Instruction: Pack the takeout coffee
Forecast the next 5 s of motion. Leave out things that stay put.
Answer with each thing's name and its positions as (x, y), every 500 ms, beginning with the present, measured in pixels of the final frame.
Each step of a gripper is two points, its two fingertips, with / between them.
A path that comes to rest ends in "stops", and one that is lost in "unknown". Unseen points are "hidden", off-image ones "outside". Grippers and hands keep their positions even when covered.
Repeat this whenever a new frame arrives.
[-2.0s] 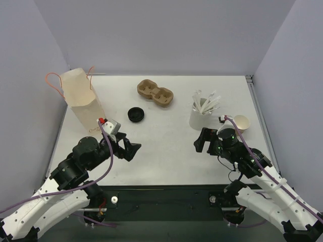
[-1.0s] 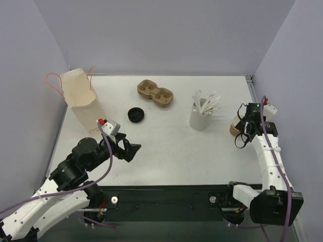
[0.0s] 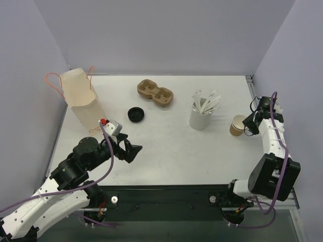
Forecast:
brown paper cup: (238, 125) (238, 125) (238, 124) (238, 121) (243, 111) (233, 108) (184, 140) (165, 150) stops
robot's left gripper: (128, 136)/(142, 146) (128, 136)/(142, 146) (128, 136)/(142, 146) (128, 136)/(142, 146) (128, 136)/(143, 146) (124, 134)/(140, 143) (122, 134)/(138, 142) (120, 134)/(137, 142) (121, 134)/(137, 142) (127, 124)/(143, 132) (131, 115)/(143, 121)
robot's right gripper: (246, 126)/(249, 129) (248, 128)/(249, 128) (247, 126)/(247, 126) (247, 124)/(247, 124) (253, 117)/(253, 117) (246, 110)/(246, 110) (193, 140)/(193, 140) (173, 147)/(173, 147) (170, 146)/(173, 147) (177, 148)/(183, 148) (187, 152)/(192, 152)

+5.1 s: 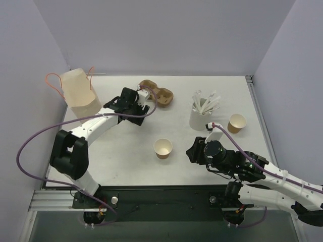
black cup lid: (136, 114) (136, 114) (136, 114) (135, 115) (135, 115) (135, 116) (134, 116) (134, 116) (134, 114) (133, 108) (150, 109)
robot's left gripper: (131, 115)/(143, 121) (135, 115)/(144, 120) (136, 116)/(143, 120) (137, 118)/(142, 121) (138, 118)/(141, 120) (138, 118)/(141, 120) (138, 119)/(141, 120) (139, 118)/(141, 120) (139, 118)/(141, 119) (138, 114)/(140, 115) (154, 107)/(156, 108)
robot's right gripper: (187, 152)/(193, 152) (187, 153)/(193, 152) (188, 153)/(194, 152) (190, 152)/(195, 152) (191, 152)/(197, 152) (191, 152)/(197, 152) (190, 153)/(196, 152) (190, 153)/(196, 152) (190, 152)/(196, 152) (190, 151)/(196, 150) (177, 142)/(182, 139)

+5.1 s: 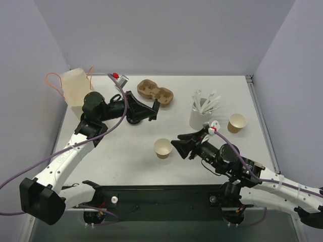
black cup lid: (154, 110) (154, 117) (151, 117) (151, 116) (152, 118) (153, 119) (153, 120) (156, 121) (165, 121) (175, 123) (168, 134)
robot's left gripper: (155, 111)/(156, 112) (152, 119)/(151, 119) (148, 120)/(147, 122) (149, 120)/(149, 122) (151, 122)/(150, 124) (152, 124)/(151, 126) (152, 124)/(152, 126) (152, 128)/(152, 130) (151, 129)/(149, 141) (139, 113)/(147, 122) (121, 132)/(134, 133)
robot's right gripper: (172, 142)/(177, 138) (169, 136)/(173, 131) (170, 129)/(173, 130) (156, 129)/(158, 132) (155, 127)/(156, 130) (157, 126)/(157, 130) (156, 126)/(156, 130) (155, 130)/(155, 130) (169, 127)/(169, 127) (189, 120)/(190, 120) (176, 136)/(177, 136)

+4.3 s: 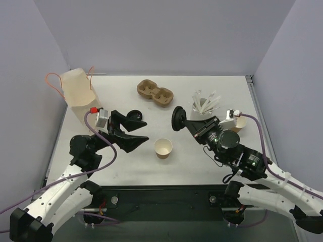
black cup lid: (178, 118) (171, 129) (165, 139) (163, 145) stops
robot's left gripper: (146, 123)/(148, 136) (129, 125)/(140, 127) (117, 134)/(131, 135) (116, 136)/(130, 137) (116, 136)/(130, 137) (125, 139)/(136, 140) (142, 147)/(149, 147) (147, 146)/(153, 145) (151, 146)/(157, 146) stops
robot's right gripper: (184, 123)/(184, 123) (181, 131)/(182, 131) (171, 137)/(171, 137) (170, 141)/(171, 141) stops

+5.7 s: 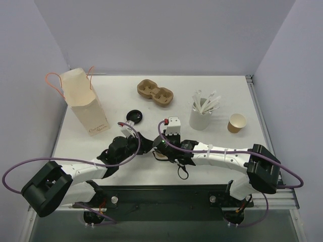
brown paper cup: (161, 148) (162, 148) (162, 147) (163, 147) (172, 146) (183, 144) (198, 144) (220, 145) stops
black cup lid: (161, 145) (162, 145) (163, 145) (163, 144) (173, 143) (183, 143) (199, 142) (221, 143) stops
robot's left gripper: (151, 145)/(156, 144) (150, 147)/(157, 146) (150, 146)/(158, 146) (152, 146)/(159, 146) (145, 144)/(155, 144) (127, 132)/(139, 134) (123, 134)/(135, 138) (116, 132)/(129, 135) (93, 107)/(109, 106) (77, 81)/(92, 78) (85, 94)/(96, 92)
robot's right gripper: (169, 142)/(170, 142) (167, 142)/(171, 142) (168, 143)/(173, 142) (169, 142)/(171, 142) (171, 142)/(172, 142) (179, 142)/(180, 142) (219, 145)/(220, 145) (228, 144)/(231, 146) (225, 135)/(233, 140) (220, 139)/(229, 143) (218, 140)/(228, 143)

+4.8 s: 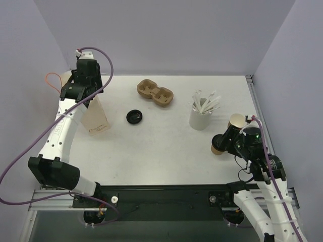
paper bag with orange handles: (84, 102) (83, 102) (122, 98) (158, 143) (153, 134) (152, 133) (150, 132) (150, 131) (145, 132) (138, 136) (135, 140)
robot's left gripper: (82, 89)/(95, 87) (91, 92)/(91, 92) (119, 99)/(119, 99) (141, 141)/(141, 141) (137, 139)/(137, 139) (122, 121)/(132, 134) (109, 113)/(124, 117) (111, 121)/(125, 121) (119, 125)/(119, 125) (112, 128)/(112, 128) (107, 133)/(107, 133)
robot's right gripper: (218, 140)/(228, 143) (219, 140)/(229, 143) (219, 138)/(228, 141) (220, 138)/(230, 141) (220, 139)/(229, 141) (219, 140)/(228, 143) (217, 141)/(226, 143) (208, 118)/(216, 120) (201, 98)/(210, 100) (177, 88)/(187, 87) (164, 90)/(173, 90)

